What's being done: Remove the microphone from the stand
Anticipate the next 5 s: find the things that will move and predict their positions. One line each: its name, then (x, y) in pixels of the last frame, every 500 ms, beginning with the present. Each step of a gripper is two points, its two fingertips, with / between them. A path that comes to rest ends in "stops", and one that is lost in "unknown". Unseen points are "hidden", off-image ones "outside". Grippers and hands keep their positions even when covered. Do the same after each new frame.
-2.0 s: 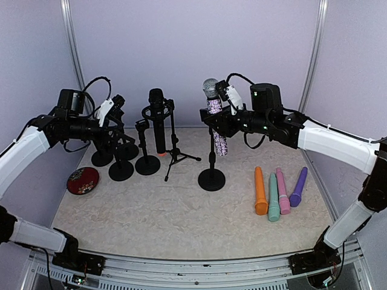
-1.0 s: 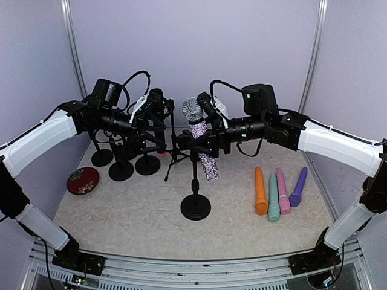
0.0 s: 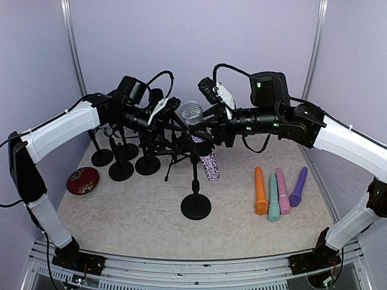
glittery microphone: (201, 140) (201, 140) (200, 139) (210, 119) (228, 83) (251, 119) (249, 162) (249, 168) (249, 175) (243, 176) (239, 176)
black round-base stand with wide clip: (195, 181) (195, 181) (195, 181) (195, 177) (194, 172) stops
robot's left gripper: (188, 131)/(181, 153) (189, 134)/(181, 155) (189, 139)/(184, 151) (187, 139)/(184, 145) (187, 135)/(184, 146) (180, 126)/(176, 150) (162, 119)/(163, 142) (157, 122)/(158, 144) (157, 124)/(158, 146) (155, 126)/(157, 148) (153, 126)/(155, 147)
robot's right gripper: (191, 129)/(196, 121) (190, 130)/(194, 122) (189, 131)/(193, 122) (189, 117)/(193, 108) (223, 67)/(230, 60) (247, 100)/(256, 100) (244, 150)/(251, 150) (245, 156)/(252, 157) (243, 160)/(254, 161) (242, 157)/(256, 157) (226, 166)/(232, 165)

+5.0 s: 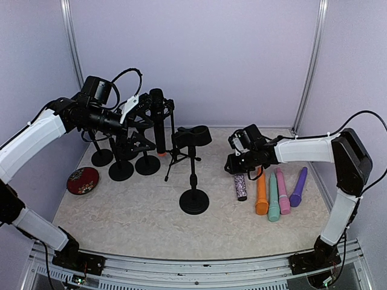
black round-base stand with wide clip: (193, 172) (193, 172) (193, 172) (194, 166) (196, 156) (197, 145) (199, 135) (202, 130) (202, 129) (204, 128) (209, 124)
robot's left gripper: (153, 126)/(155, 147) (153, 127)/(154, 149) (152, 127)/(154, 148) (151, 127)/(153, 148) (150, 128)/(152, 148) (151, 137)/(149, 162) (166, 168)/(157, 200) (180, 167)/(172, 191) (182, 178)/(176, 192) (182, 177)/(180, 181) (183, 175)/(181, 180)
robot's right gripper: (226, 168)/(231, 168) (230, 177)/(235, 176) (211, 176)/(222, 169) (194, 187)/(203, 176) (191, 178)/(192, 177) (193, 168)/(196, 166) (194, 141)/(198, 141) (197, 136)/(200, 137) (196, 136)/(199, 137) (197, 134)/(200, 135) (204, 131)/(205, 131)

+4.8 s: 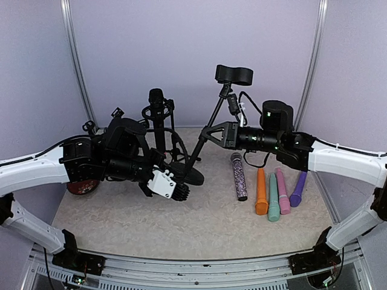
black round-base stand with wide clip: (208, 127) (211, 120) (218, 124) (216, 149) (214, 143) (204, 138) (202, 135) (196, 135) (198, 137) (201, 135) (201, 128)
robot's left gripper: (184, 176)/(182, 180) (184, 176)/(182, 180) (180, 167)/(179, 168) (179, 156)/(179, 157) (180, 172)/(174, 207) (186, 170)/(183, 198) (187, 186)/(186, 196) (181, 184)/(181, 189) (182, 178)/(181, 183) (184, 176)/(184, 180) (185, 173)/(184, 177)
robot's right gripper: (202, 133)/(204, 134) (207, 129)/(207, 128) (209, 125)/(207, 123) (199, 128)/(202, 127) (210, 94)/(214, 96) (212, 86)/(212, 87) (209, 84)/(210, 85) (202, 101)/(210, 108) (200, 136)/(211, 140) (190, 140)/(196, 140) (191, 136)/(195, 135)

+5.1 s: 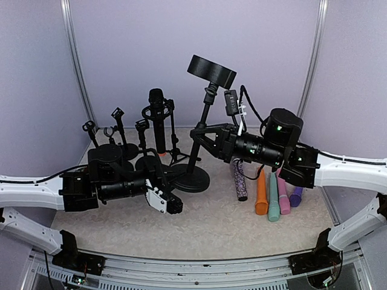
black round-base stand with wide clip: (201, 125) (203, 121) (194, 122) (191, 122) (194, 137) (202, 162) (174, 174) (139, 175) (127, 172) stops
robot's left gripper: (185, 172)/(184, 176) (189, 176)/(189, 181) (186, 162)/(186, 167) (185, 160)/(185, 165) (182, 146)/(181, 179) (153, 116)/(157, 150) (120, 106)/(128, 129) (110, 122)/(117, 141) (110, 128)/(117, 146) (114, 126)/(121, 143) (114, 123)/(122, 140)
robot's right gripper: (191, 134)/(193, 132) (195, 137)/(193, 133) (206, 120)/(212, 114) (189, 126)/(199, 121) (189, 134)/(192, 132) (199, 161)/(203, 159) (168, 173)/(171, 170) (133, 173)/(136, 170) (121, 170)/(125, 166) (133, 186)/(147, 169) (172, 155)/(187, 147)

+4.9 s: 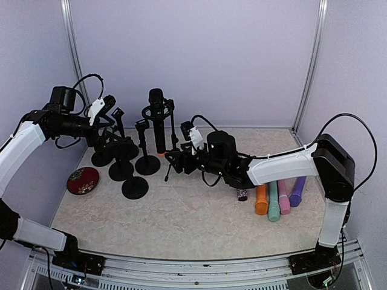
black microphone with orange end: (158, 121) (158, 121) (158, 121) (166, 120) (172, 120) stops
black tripod stand with ring mount: (172, 138) (172, 138) (172, 138) (176, 136) (188, 140) (193, 142) stops
robot's left gripper: (114, 123)/(122, 140) (114, 123)/(122, 140) (112, 121)/(120, 138) (112, 122)/(120, 139) (120, 125)/(127, 142) (140, 129)/(146, 144) (144, 119)/(150, 134) stops
robot's right gripper: (166, 156)/(181, 148) (176, 155)/(190, 148) (170, 138)/(182, 132) (175, 132)/(178, 130) (194, 141)/(195, 141) (194, 154)/(211, 145) (191, 88)/(211, 82) (166, 107)/(181, 101) (163, 100)/(177, 94) (165, 106)/(174, 102) (166, 106)/(175, 101)

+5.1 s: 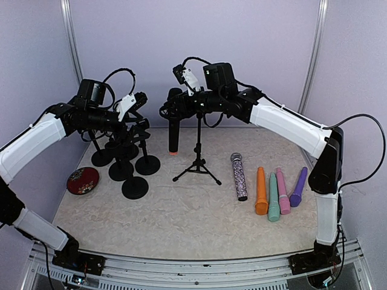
black microphone with orange end: (174, 120) (175, 113) (180, 125) (180, 133) (179, 134) (178, 134) (178, 132) (181, 116) (195, 91) (218, 69) (259, 97)
black tripod stand with ring mount: (193, 141) (189, 137) (195, 148) (199, 153) stops
robot's left gripper: (143, 120)/(149, 136) (142, 121)/(149, 138) (142, 122)/(148, 138) (142, 122)/(148, 139) (142, 122)/(148, 139) (142, 123)/(148, 140) (141, 124)/(148, 141) (141, 124)/(147, 141) (140, 124)/(146, 141) stops
robot's right gripper: (167, 105)/(176, 100) (168, 97)/(177, 92) (172, 110)/(180, 105) (171, 118)/(182, 110) (177, 114)/(189, 105) (175, 113)/(186, 106) (173, 114)/(179, 110) (175, 95)/(181, 91) (186, 71)/(193, 66) (211, 44)/(218, 42) (271, 87)/(278, 90)

